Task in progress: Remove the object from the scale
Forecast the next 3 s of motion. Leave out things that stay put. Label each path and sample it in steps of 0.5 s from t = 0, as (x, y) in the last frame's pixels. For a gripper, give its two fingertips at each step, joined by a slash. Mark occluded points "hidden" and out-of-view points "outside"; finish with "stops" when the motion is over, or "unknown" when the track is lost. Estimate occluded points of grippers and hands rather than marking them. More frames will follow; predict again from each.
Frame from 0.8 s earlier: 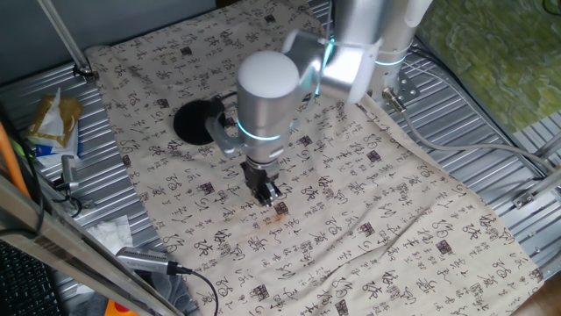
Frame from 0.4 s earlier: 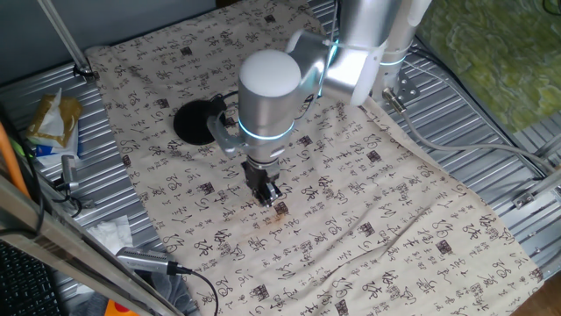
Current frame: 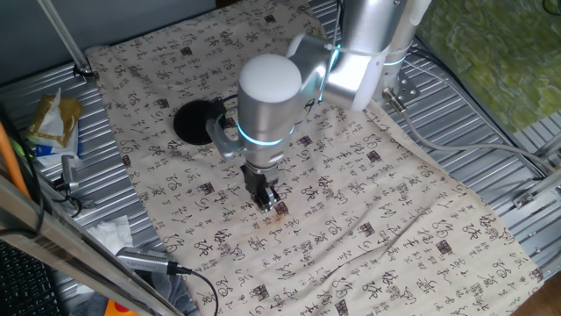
small beige block: (262, 206) (260, 212) (259, 217) stops
gripper: (261, 208)/(256, 200) (258, 216)/(253, 207) (257, 219)/(252, 211) (256, 221)/(251, 213) (256, 222)/(251, 214) (257, 222)/(250, 213) (258, 222)/(245, 204)

